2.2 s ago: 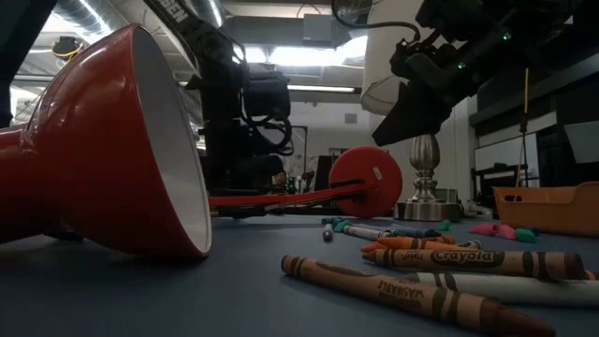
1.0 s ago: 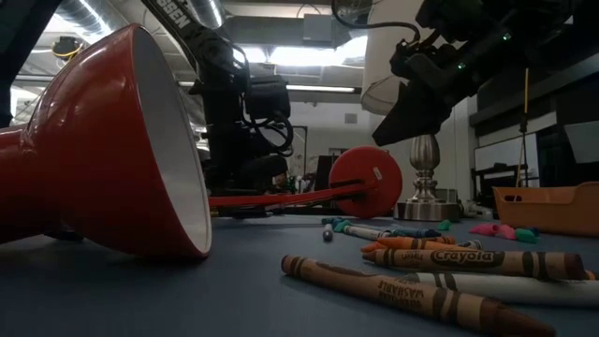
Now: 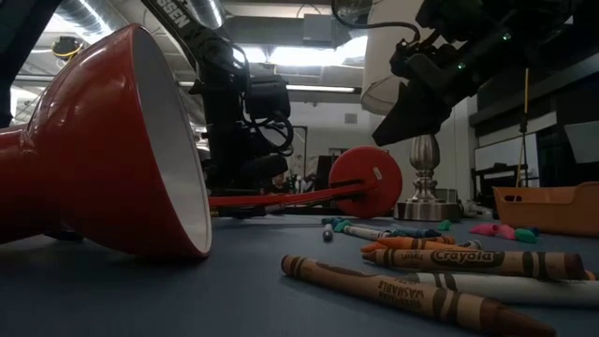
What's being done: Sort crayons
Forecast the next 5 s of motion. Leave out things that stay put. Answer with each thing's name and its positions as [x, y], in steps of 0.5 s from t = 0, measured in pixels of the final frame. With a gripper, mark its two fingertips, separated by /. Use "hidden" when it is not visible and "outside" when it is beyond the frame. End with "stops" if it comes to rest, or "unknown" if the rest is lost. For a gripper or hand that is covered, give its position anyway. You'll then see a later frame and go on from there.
yellow crayon: [234, 214] [274, 182] [314, 150] [342, 130] [325, 165] [307, 199] [275, 221] [262, 221] [257, 221] stops
robot's left gripper: [235, 216]/[237, 216] [243, 193]/[244, 193] [295, 166]/[296, 165] [343, 119]/[344, 118] [351, 109]/[352, 108] [353, 107]/[354, 106] [343, 120]/[345, 119] [332, 130]/[337, 128] [301, 129]/[307, 126] [257, 112]/[260, 111] [246, 118]/[249, 117]
robot's right gripper: [373, 139]/[376, 144] [373, 139]/[376, 144] [365, 128]/[369, 133] [352, 105]/[358, 114] [352, 105]/[359, 114] [352, 105]/[359, 114] [357, 114]/[364, 123] [358, 117]/[365, 125] [357, 114]/[365, 124] [333, 112]/[342, 125] [323, 177]/[337, 183]

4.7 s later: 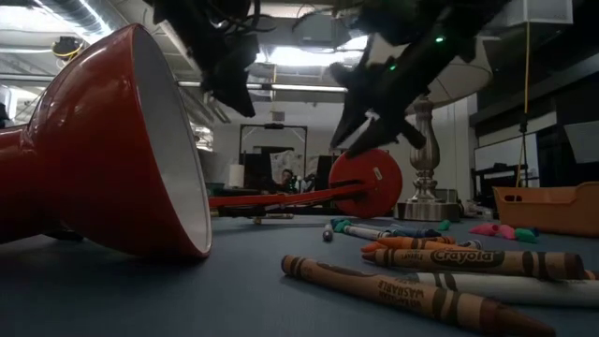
teal crayon: [352, 222] [352, 222] [352, 222] [352, 222] [352, 222] [352, 222] [357, 220] [358, 168] [304, 112] [292, 95] [285, 85]
robot's left gripper: [249, 116]/[252, 115] [245, 118]/[249, 117] [245, 119]/[248, 118] [245, 119]/[248, 118] [244, 119]/[248, 118] [242, 120]/[246, 119] [236, 124]/[239, 123] [238, 123]/[240, 122] [250, 112]/[247, 111] [270, 95]/[267, 94] [275, 87]/[271, 84]
robot's right gripper: [332, 148]/[345, 157] [324, 193]/[339, 199] [331, 215]/[348, 220] [344, 224]/[361, 227] [352, 227]/[366, 229] [359, 228]/[361, 228] [368, 220]/[369, 220] [365, 168]/[366, 169] [312, 116]/[313, 117] [295, 92]/[296, 93] [295, 91]/[295, 92]

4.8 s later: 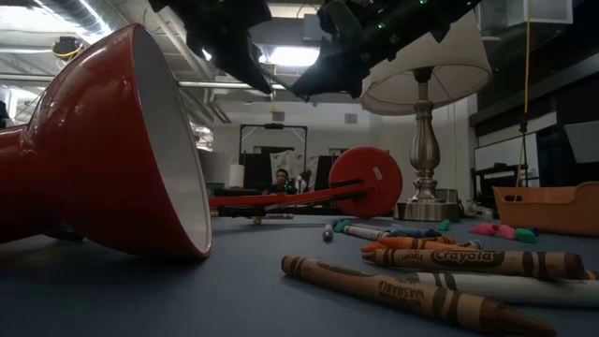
teal crayon: [285, 85] [285, 85] [285, 85] [284, 84] [284, 83] [267, 92] hidden hidden hidden hidden hidden
robot's left gripper: [272, 92]/[269, 90] [275, 86]/[272, 83] [282, 77]/[278, 73] [280, 79]/[277, 77] [279, 78]/[279, 78] [276, 81]/[275, 80] [180, 117]/[180, 117] [138, 126]/[139, 126] [139, 129]/[140, 130] [140, 151]/[141, 151] [140, 154]/[141, 154]
robot's right gripper: [295, 91]/[295, 92] [295, 91]/[295, 92] [295, 91]/[295, 92] [295, 91]/[295, 92] [293, 89]/[294, 90] [291, 85]/[294, 90] [302, 100]/[305, 107] stops

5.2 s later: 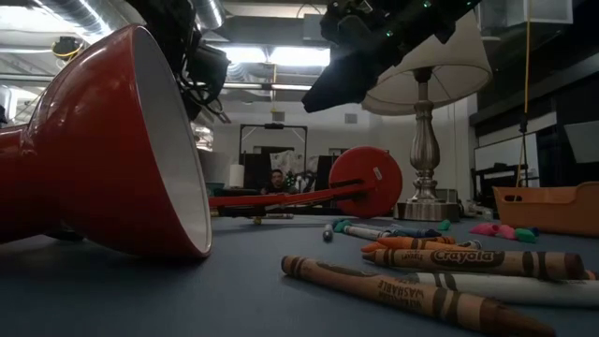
pinkish crayon: [274, 216] [274, 216] [274, 216] [274, 216] [274, 216] [274, 216] [268, 207] [237, 161] hidden hidden hidden
robot's left gripper: [140, 152]/[141, 153] [168, 151]/[175, 155] [277, 131]/[283, 127] [273, 200]/[279, 200] [269, 216]/[275, 216] [271, 218]/[272, 218] [271, 202]/[271, 202] [234, 157]/[234, 157] [188, 164]/[188, 164] [201, 163]/[203, 164] [242, 149]/[246, 148]

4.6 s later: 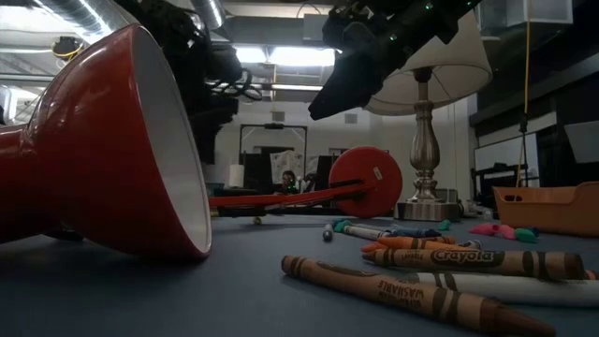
robot's left gripper: [209, 161]/[213, 162] [246, 147]/[251, 146] [272, 138]/[277, 136] [241, 189]/[247, 188] [239, 198]/[246, 197] [240, 199]/[247, 198] [236, 206]/[243, 207] [236, 209]/[243, 209] [244, 209]/[251, 210] [236, 204]/[242, 204] [236, 204]/[242, 204]

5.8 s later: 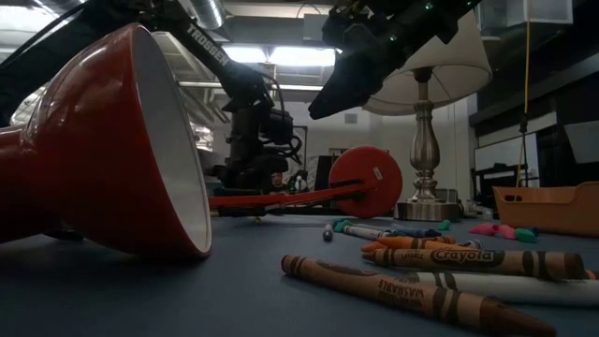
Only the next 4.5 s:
robot's left gripper: [239, 209]/[245, 208] [243, 209]/[249, 208] [231, 208]/[237, 208] [232, 208]/[238, 209] [237, 200]/[238, 200] [244, 202]/[239, 200] [247, 215]/[241, 216] [249, 216]/[246, 216] [250, 216]/[250, 216] [261, 180]/[261, 180]
robot's right gripper: [311, 111]/[313, 117] [311, 111]/[312, 117] [311, 111]/[312, 117] [311, 111]/[312, 117] [311, 111]/[312, 117] [311, 111]/[312, 117] [311, 111]/[312, 116] [311, 111]/[312, 116] [342, 96]/[341, 103] [373, 116]/[372, 123]

